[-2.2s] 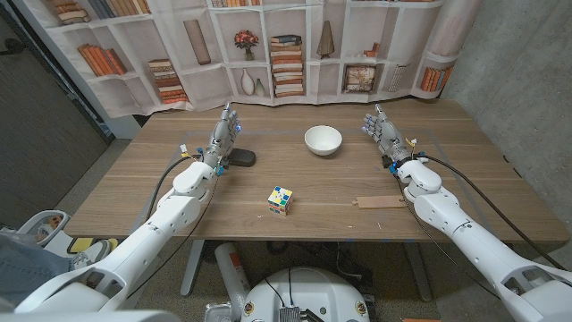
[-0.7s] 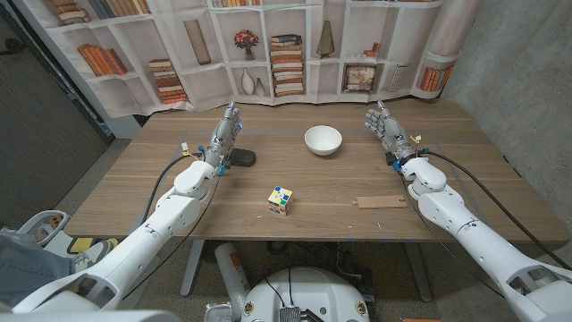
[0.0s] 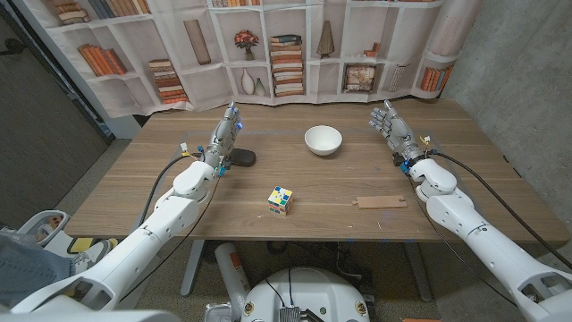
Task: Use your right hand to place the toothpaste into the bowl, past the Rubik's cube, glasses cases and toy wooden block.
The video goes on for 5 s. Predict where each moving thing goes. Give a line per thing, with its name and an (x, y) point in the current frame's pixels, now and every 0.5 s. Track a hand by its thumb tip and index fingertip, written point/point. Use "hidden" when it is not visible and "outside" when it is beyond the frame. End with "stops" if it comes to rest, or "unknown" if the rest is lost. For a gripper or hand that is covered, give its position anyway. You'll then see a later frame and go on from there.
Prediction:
left robot hand: (232, 102)/(237, 110) (233, 102)/(237, 110) (234, 102)/(237, 110) (234, 101)/(237, 110) (236, 101)/(239, 110) (238, 100)/(241, 109) (239, 100)/(241, 109) (239, 99)/(241, 108) (240, 98)/(243, 107) (244, 97)/(246, 106) (244, 96)/(246, 106)
right robot hand: (386, 101)/(374, 110) (391, 100)/(377, 109) (397, 101)/(382, 109) (402, 101)/(388, 109) (407, 102)/(392, 109) (412, 103)/(398, 110) (416, 104)/(403, 111) (420, 106)/(409, 111) (420, 110)/(412, 114) (417, 114)/(415, 118) (417, 114)/(415, 117)

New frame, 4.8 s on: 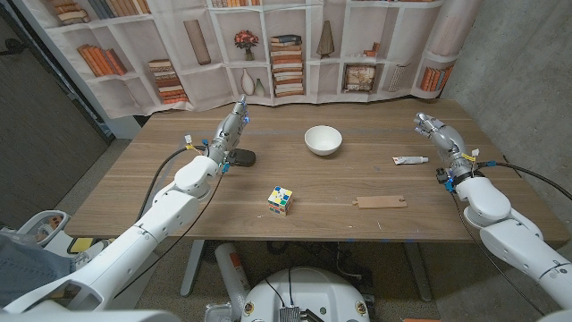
right robot hand: (417, 114)/(415, 118) (416, 115)/(416, 116) (416, 115)/(418, 113) (415, 116)/(419, 112) (414, 117)/(420, 112) (413, 118)/(420, 112) (411, 120)/(420, 112) (410, 123)/(420, 112) (407, 126)/(418, 113) (405, 133)/(415, 115) (405, 140)/(413, 117)

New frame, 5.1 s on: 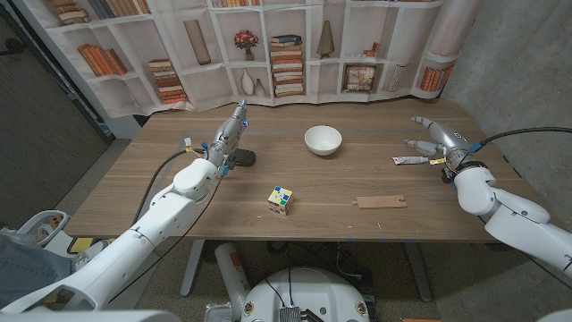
right robot hand: (405, 141)/(412, 118) (406, 146)/(410, 123) (408, 149)/(409, 127) (408, 152)/(410, 129) (408, 155)/(410, 133) (409, 157)/(411, 135) (409, 159)/(411, 137) (407, 160)/(409, 139) (407, 161)/(408, 141) (408, 161)/(410, 145) (409, 162)/(411, 149)

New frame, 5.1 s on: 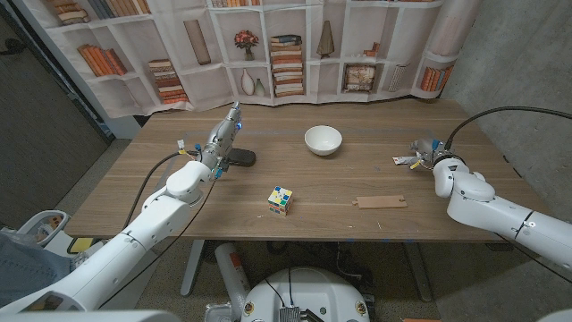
white toothpaste tube: (410, 160) (410, 160) (410, 160) (410, 159) (410, 158) (410, 157) (410, 153) (405, 148) (400, 142) (394, 138) (388, 135)
right robot hand: (409, 162)/(411, 149) (410, 162)/(412, 153) (411, 163)/(413, 155) (411, 162)/(413, 155) (411, 161)/(413, 154) (411, 160)/(413, 153) (410, 156)/(412, 149) (405, 151)/(408, 144) (399, 146)/(403, 139) (394, 142)/(398, 135) (389, 138)/(392, 131)

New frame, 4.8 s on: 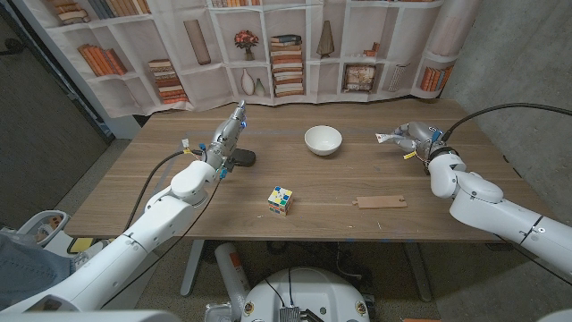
white toothpaste tube: (391, 137) (385, 132) (379, 128) (372, 126) (365, 124) (357, 122) (349, 120) (341, 118) (333, 118) (326, 119) (319, 121)
left robot hand: (243, 100)/(245, 109) (241, 101)/(243, 110) (239, 100)/(240, 109) (236, 99)/(239, 108) (234, 97)/(237, 107) (231, 96)/(235, 106) (229, 95)/(233, 106) (227, 95)/(230, 106) (225, 96)/(228, 106) stops
right robot hand: (391, 140)/(394, 133) (386, 135)/(388, 129) (380, 131)/(382, 124) (373, 129)/(374, 122) (366, 126)/(367, 120) (359, 124)/(360, 118) (353, 122)/(352, 116) (345, 121)/(344, 115) (338, 121)/(336, 115) (331, 123)/(329, 116) (324, 125)/(322, 118)

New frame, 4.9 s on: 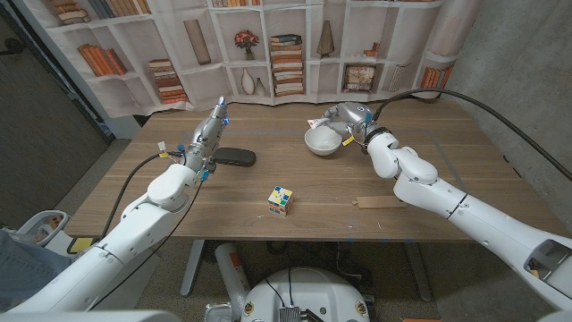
white toothpaste tube: (320, 121) (316, 123) (312, 126) (311, 128) (311, 131) (313, 134) (316, 136) (317, 138) stops
right robot hand: (325, 124)/(323, 117) (321, 126)/(319, 119) (318, 128)/(316, 122) (316, 131)/(314, 125) (316, 133)/(313, 127) (316, 135)/(315, 130) (317, 137)/(316, 131) (319, 138)/(316, 131) (319, 138)/(317, 131) (320, 135)/(317, 127) (320, 131)/(316, 123)

